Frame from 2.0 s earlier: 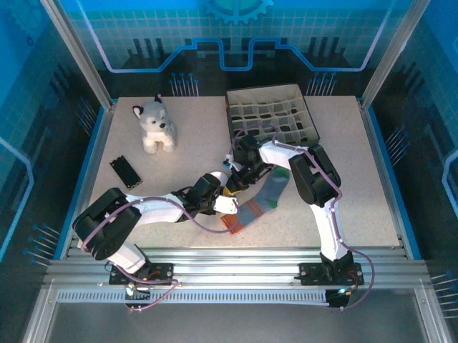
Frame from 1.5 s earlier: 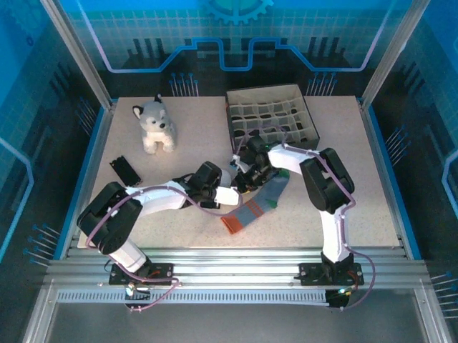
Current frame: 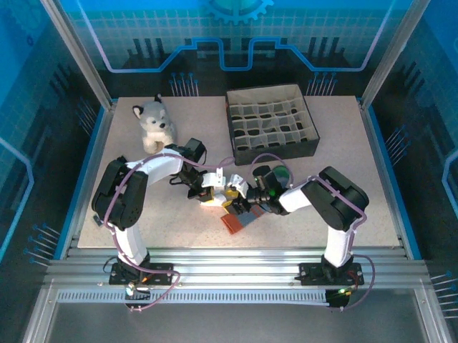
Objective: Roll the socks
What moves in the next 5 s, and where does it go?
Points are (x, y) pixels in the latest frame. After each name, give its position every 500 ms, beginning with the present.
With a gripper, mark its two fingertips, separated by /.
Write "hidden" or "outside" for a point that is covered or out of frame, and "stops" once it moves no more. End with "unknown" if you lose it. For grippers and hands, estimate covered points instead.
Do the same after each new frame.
robot's left gripper: (212, 200)/(212, 200) (213, 199)/(213, 199) (215, 194)/(214, 199) (204, 172)/(211, 180) (191, 193)/(200, 192) (197, 189)/(204, 188) (198, 160)/(206, 167) (214, 200)/(216, 213) (214, 198)/(214, 209) (219, 205)/(219, 205) (218, 204)/(218, 204)
robot's right gripper: (223, 206)/(226, 195) (224, 205)/(226, 196) (226, 201)/(226, 201) (224, 210)/(224, 210) (221, 209)/(221, 209) (222, 209)/(222, 209) (223, 206)/(223, 206) (224, 204)/(224, 204) (226, 205)/(226, 205) (232, 195)/(237, 194) (245, 192)/(252, 193)

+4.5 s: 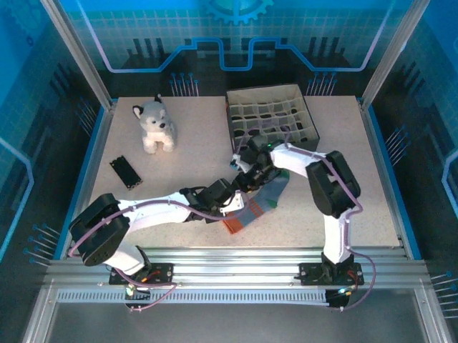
white sock: hidden hidden (220, 203) (222, 204) (225, 205) (228, 206) (229, 207) (230, 208) stops
robot's left gripper: (219, 205)/(219, 205) (218, 204)/(218, 205) (222, 201)/(222, 201) (228, 203)/(228, 203) (227, 205)/(227, 205) (229, 206)/(229, 206) (232, 208)/(232, 208) (234, 207)/(235, 208) (225, 201)/(231, 203) (222, 210)/(230, 208) (234, 209)/(234, 209)
robot's right gripper: (232, 196)/(237, 195) (245, 192)/(252, 192) (236, 198)/(241, 199) (234, 203)/(240, 205) (232, 202)/(239, 205) (233, 200)/(241, 204) (233, 199)/(240, 204) (237, 200)/(239, 202) (237, 202)/(239, 203) (237, 201)/(239, 202) (238, 199)/(244, 202)

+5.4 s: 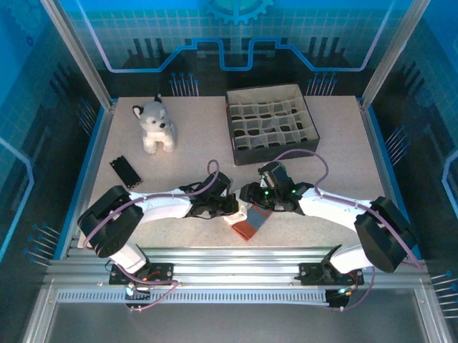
white sock: (235, 207) (238, 208) (242, 210) (240, 206) (241, 205) (242, 206) (243, 207) (244, 208) stops
robot's left gripper: (236, 209)/(236, 209) (237, 209)/(237, 209) (240, 211)/(240, 211) (237, 209)/(237, 209) (238, 199)/(238, 199) (240, 206)/(240, 206) (231, 198)/(238, 198) (225, 215)/(230, 212) (233, 216)/(238, 214) stops

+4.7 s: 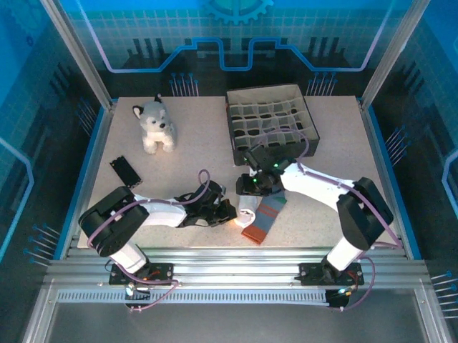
white sock: (247, 209) (245, 210) (244, 211) (240, 207) (235, 204) (233, 200) (232, 198) (231, 201) (230, 205) stops
robot's left gripper: (235, 216)/(236, 216) (235, 216)/(235, 216) (234, 216)/(234, 216) (232, 214)/(232, 214) (225, 204)/(225, 204) (225, 199)/(225, 199) (221, 198)/(221, 198) (222, 197)/(222, 197) (217, 191)/(222, 190) (230, 204)/(230, 204) (232, 205)/(232, 205)
robot's right gripper: (240, 191)/(251, 191) (240, 203)/(250, 202) (240, 204)/(250, 202) (240, 205)/(241, 204) (244, 199)/(244, 199) (239, 195)/(239, 195) (240, 193)/(240, 193) (243, 199)/(243, 199) (241, 203)/(241, 203) (240, 203)/(240, 203) (236, 198)/(245, 195)

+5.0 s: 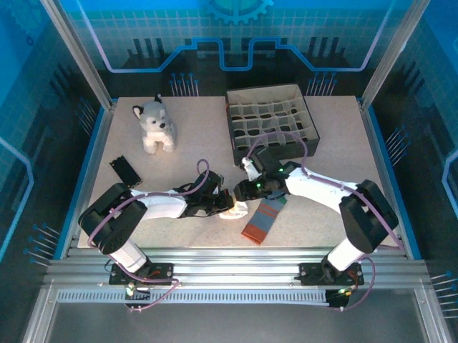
robot's right gripper: (237, 196)/(246, 194) (245, 199)/(254, 203) (245, 200)/(245, 200) (240, 197)/(240, 197) (239, 201)/(239, 201) (233, 206)/(239, 202) (228, 205)/(235, 204) (229, 201)/(236, 203) (241, 193)/(248, 194) (258, 195)/(267, 197) (252, 194)/(261, 196)

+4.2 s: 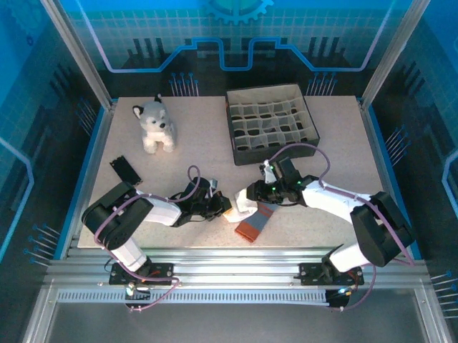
robot's right gripper: (247, 195)/(254, 196) (259, 196)/(269, 198) (247, 196)/(257, 198) (246, 201)/(247, 200) (245, 204)/(245, 204) (244, 205)/(245, 204) (243, 205)/(243, 205) (242, 205)/(243, 205) (236, 199)/(243, 197) (257, 198)/(262, 198) (251, 203)/(256, 203)

